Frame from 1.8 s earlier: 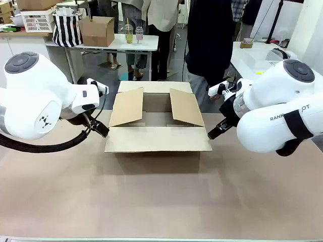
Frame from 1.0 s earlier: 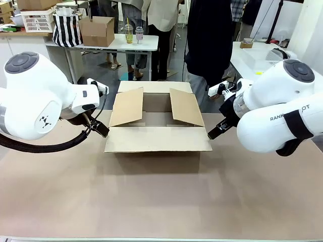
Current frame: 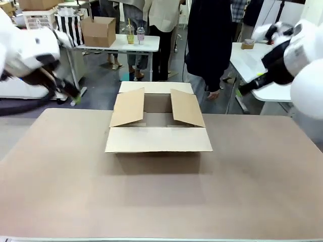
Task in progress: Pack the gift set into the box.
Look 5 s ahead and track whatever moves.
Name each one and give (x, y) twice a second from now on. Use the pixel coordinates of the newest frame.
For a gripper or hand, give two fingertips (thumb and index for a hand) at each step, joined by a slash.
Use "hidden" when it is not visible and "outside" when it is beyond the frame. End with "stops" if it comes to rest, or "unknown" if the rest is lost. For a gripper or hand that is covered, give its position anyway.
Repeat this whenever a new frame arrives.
hand on the left: (217, 96)/(208, 99) (217, 94)/(208, 97) (216, 95)/(208, 98) (218, 98)/(209, 100) (218, 98)/(210, 101) (214, 93)/(207, 95) (204, 88)/(199, 91) (205, 89)/(201, 92) (212, 92)/(207, 95) (209, 93)/(204, 96) (209, 92)/(204, 95)
hand on the right: outside outside outside outside outside (253, 37)/(256, 40) (283, 46)/(287, 50) (281, 38)/(286, 38) (267, 39)/(275, 38) (260, 53)/(267, 56) (264, 56)/(271, 59)
robot's left gripper: (77, 101)/(54, 90) (79, 104)/(57, 94) (81, 90)/(66, 98) (66, 71)/(56, 91) (72, 76)/(61, 93) (115, 67)/(93, 81) (155, 102)/(129, 104) (156, 95)/(130, 98) (154, 91)/(131, 93) (146, 104)/(126, 104) (145, 105)/(125, 103)
robot's right gripper: (259, 83)/(237, 92) (257, 82)/(234, 88) (258, 77)/(248, 57) (269, 73)/(267, 46) stops

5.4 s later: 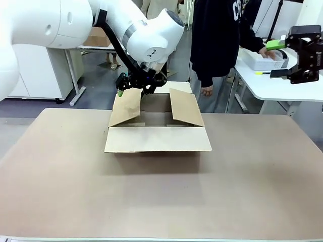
hand on the left: (212, 92)/(207, 96) (216, 91)/(211, 94) (262, 54)/(256, 63) outside outside (273, 53)/(271, 57) (277, 53)/(274, 58) outside (266, 71)/(259, 76) outside outside
hand on the right: (264, 56)/(273, 59) (260, 49)/(265, 50) outside (285, 51)/(292, 54) outside outside outside outside outside outside outside
robot's left gripper: (141, 99)/(121, 96) (134, 92)/(114, 88) (117, 89)/(94, 88) (108, 89)/(85, 94) (103, 93)/(83, 102) stops
robot's right gripper: (270, 75)/(267, 48) (270, 75)/(267, 48) (270, 75)/(267, 48) (270, 75)/(267, 48) (270, 75)/(267, 48) (270, 74)/(267, 48) (256, 80)/(250, 55) (205, 85)/(186, 74) (205, 85)/(186, 74) (203, 85)/(183, 77) (197, 95)/(175, 90)

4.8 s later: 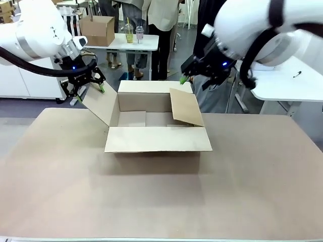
robot's right gripper: (202, 89)/(182, 81) (191, 97)/(169, 98) (182, 98)/(161, 104) (190, 100)/(171, 109) (200, 88)/(181, 98) (215, 83)/(194, 92) (211, 83)/(190, 92) (219, 93)/(197, 95) (230, 104)/(209, 97) stops

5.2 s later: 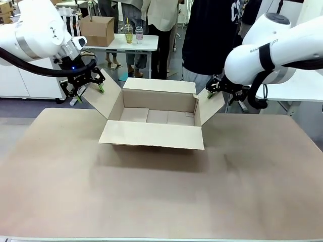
gift set in translucent plastic basket: hidden hidden (186, 57) (174, 66) (159, 91) (156, 106) (157, 110) (158, 114) stops
hand on the left: outside outside (159, 51)/(155, 57) (144, 57)/(138, 62) (127, 81)/(121, 86) (124, 89)/(117, 95) (127, 79)/(120, 86) (129, 69)/(122, 78) outside outside outside
hand on the right: outside outside (211, 49)/(216, 55) (204, 56)/(209, 63) (189, 79)/(199, 87) (186, 89)/(196, 97) (191, 86)/(198, 93) (196, 83)/(200, 89) outside outside outside

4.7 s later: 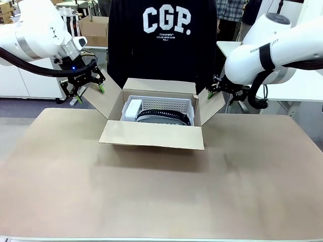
brown cardboard box: (155, 116) (155, 115) (154, 116) (154, 116) (154, 116) (154, 114) (154, 120) (154, 120) (155, 119) (156, 121) (161, 127)
hand on the left: outside outside outside (112, 84)/(108, 94) (123, 89)/(121, 95) (127, 92)/(124, 95) (128, 92)/(120, 96) (118, 106)/(106, 120) (130, 103)/(121, 114) (147, 106)/(135, 120) (145, 104)/(126, 112)
hand on the right: outside outside outside (205, 86)/(209, 97) (194, 92)/(198, 97) (191, 97)/(195, 101) (191, 96)/(200, 102) (170, 92)/(174, 99) (170, 93)/(175, 100) (172, 101)/(183, 105) (183, 109)/(194, 114)
robot's left gripper: (103, 92)/(82, 101) (100, 78)/(81, 90) (48, 48)/(50, 76) (43, 50)/(47, 79) stops
robot's right gripper: (229, 105)/(209, 97) (232, 93)/(213, 82) (260, 83)/(257, 57) (253, 88)/(247, 64) stops

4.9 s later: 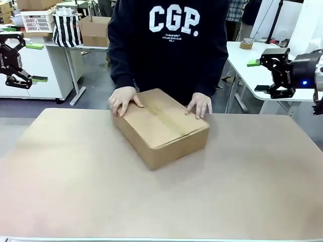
brown cardboard box: (160, 128) (164, 124) (161, 139) (160, 148) stops
hand on the left: (143, 106)/(122, 115) (153, 95)/(141, 99) (150, 107)/(137, 111) (148, 114)/(134, 118) (148, 114)/(135, 118) (145, 111)/(135, 114) stops
hand on the right: (186, 113)/(197, 117) (174, 95)/(183, 99) (173, 107)/(183, 112) (173, 114)/(183, 119) (173, 114)/(184, 119) (176, 113)/(182, 116) stops
robot's left gripper: (43, 49)/(47, 78) (43, 49)/(47, 78) (43, 49)/(47, 78) (43, 49)/(47, 78) (43, 49)/(47, 78) (58, 50)/(62, 77) (98, 76)/(102, 82) (103, 75)/(103, 73) (101, 75)/(102, 73) (128, 106)/(130, 95) (139, 126)/(141, 112)
robot's right gripper: (255, 88)/(249, 64) (255, 88)/(249, 64) (255, 88)/(249, 64) (255, 88)/(249, 64) (255, 88)/(249, 64) (237, 90)/(229, 69) (201, 105)/(198, 99) (218, 88)/(227, 96) (217, 104)/(230, 112) (191, 107)/(194, 122) (183, 115)/(183, 128)

